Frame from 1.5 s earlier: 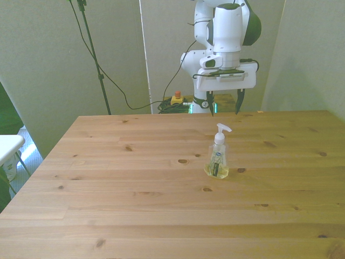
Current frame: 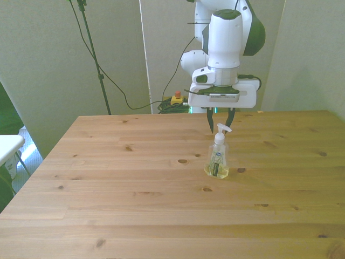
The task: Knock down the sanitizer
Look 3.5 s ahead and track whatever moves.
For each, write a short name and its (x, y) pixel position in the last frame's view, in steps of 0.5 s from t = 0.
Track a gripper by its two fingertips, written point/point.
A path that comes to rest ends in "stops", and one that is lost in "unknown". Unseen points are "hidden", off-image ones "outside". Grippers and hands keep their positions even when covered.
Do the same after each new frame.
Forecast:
clear sanitizer pump bottle: (218, 156) (218, 156) (218, 158) (218, 167) (220, 181) (222, 195) (223, 203) (223, 203)
robot gripper: (212, 133)/(225, 134) (219, 142)/(225, 142) (218, 151)/(223, 151) (212, 158)/(221, 160) (208, 163)/(222, 165) (205, 168)/(223, 170) (206, 165)/(229, 167) (214, 152)/(245, 152)

